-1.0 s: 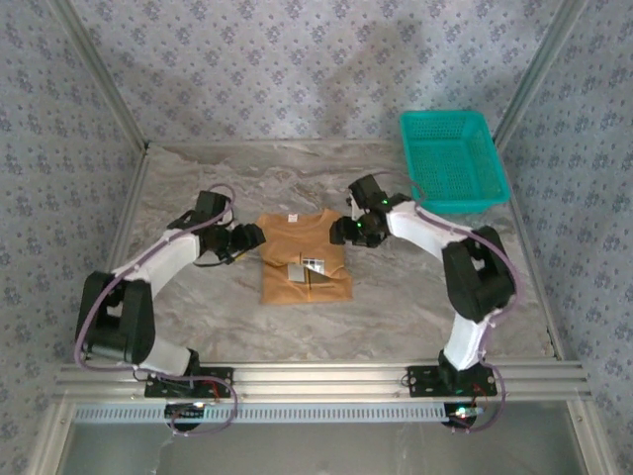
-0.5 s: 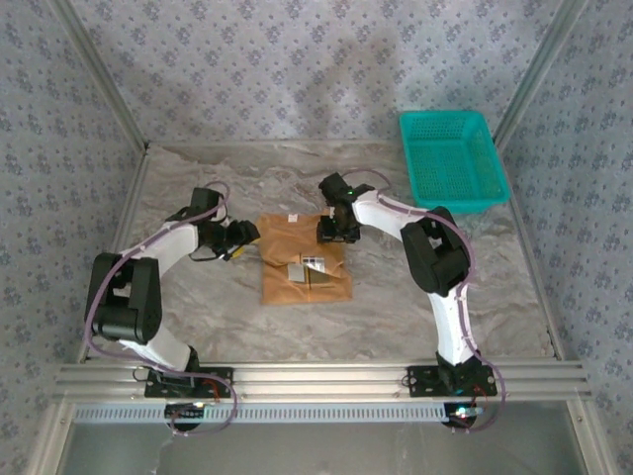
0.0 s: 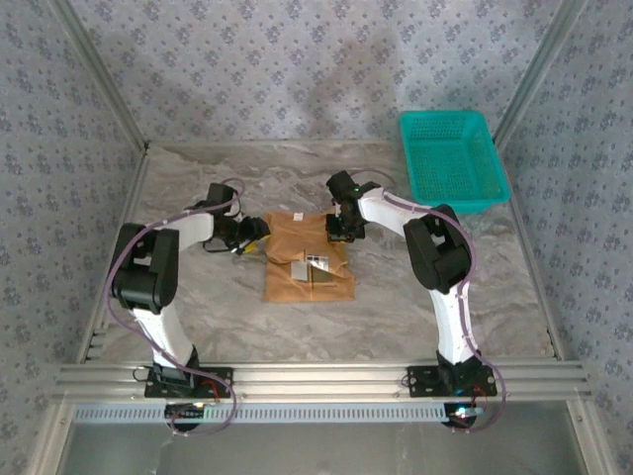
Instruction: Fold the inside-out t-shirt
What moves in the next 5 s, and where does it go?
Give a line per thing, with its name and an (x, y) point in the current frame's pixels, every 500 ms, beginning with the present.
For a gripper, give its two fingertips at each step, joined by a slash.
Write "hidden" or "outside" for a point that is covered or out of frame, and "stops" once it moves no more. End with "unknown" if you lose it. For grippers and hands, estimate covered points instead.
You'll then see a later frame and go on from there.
orange t-shirt: (309, 258) (310, 258) (311, 257) (322, 253) (322, 182) (312, 214) (306, 247) (312, 240) (316, 250) (316, 253) (298, 240)
robot's left gripper: (256, 245)/(268, 236) (269, 237)/(280, 228) (301, 230)/(301, 230) (294, 225)/(294, 225) (285, 182)/(285, 182) (280, 151)/(280, 151) (281, 263)/(281, 263) (272, 227)/(272, 227) (272, 241)/(282, 237) (287, 219)/(300, 214) (287, 240)/(300, 233)
robot's right gripper: (333, 241)/(338, 241) (333, 241)/(338, 241) (334, 241)/(337, 241) (340, 228)/(341, 228) (333, 165)/(333, 165) (334, 157)/(335, 157) (331, 263)/(332, 262) (339, 224)/(339, 224) (347, 255)/(354, 255) (336, 238)/(349, 241) (328, 256)/(340, 261)

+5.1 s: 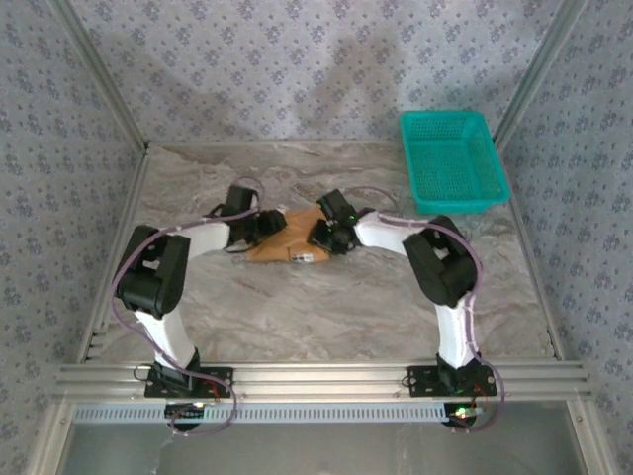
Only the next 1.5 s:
orange t-shirt: (293, 237) (231, 195) (226, 194) (226, 194)
robot's left gripper: (271, 233)/(284, 224) (213, 198)/(229, 186) (204, 189)/(238, 185) (197, 233)/(231, 237)
robot's right gripper: (313, 242)/(323, 247) (262, 191)/(270, 196) (319, 172)/(351, 176) (433, 230)/(468, 236)

